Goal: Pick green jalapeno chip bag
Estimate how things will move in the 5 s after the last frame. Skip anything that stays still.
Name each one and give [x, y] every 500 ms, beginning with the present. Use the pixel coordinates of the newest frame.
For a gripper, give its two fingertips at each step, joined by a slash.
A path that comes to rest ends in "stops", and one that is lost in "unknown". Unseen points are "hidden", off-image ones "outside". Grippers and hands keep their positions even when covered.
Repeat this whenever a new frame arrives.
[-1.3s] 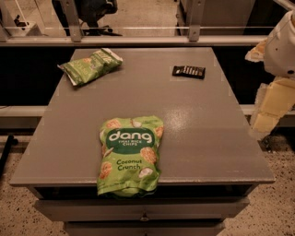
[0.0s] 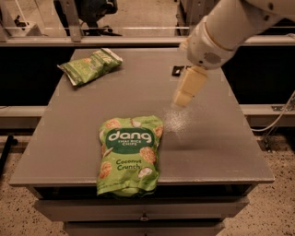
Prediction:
green jalapeno chip bag: [90, 67] [90, 67] [90, 67] [90, 67] [90, 67] [90, 67] [90, 67] [88, 66] [87, 65] [85, 57] [83, 39]
robot gripper: [177, 106]/[181, 46] [155, 98]/[164, 39] [147, 94]/[157, 35] [131, 89]/[147, 34] [106, 80]/[125, 35] [94, 78]/[111, 44] [85, 79]/[100, 50] [84, 74]/[95, 53] [84, 71]/[92, 55] [87, 58]/[93, 46] [89, 39]/[94, 28]

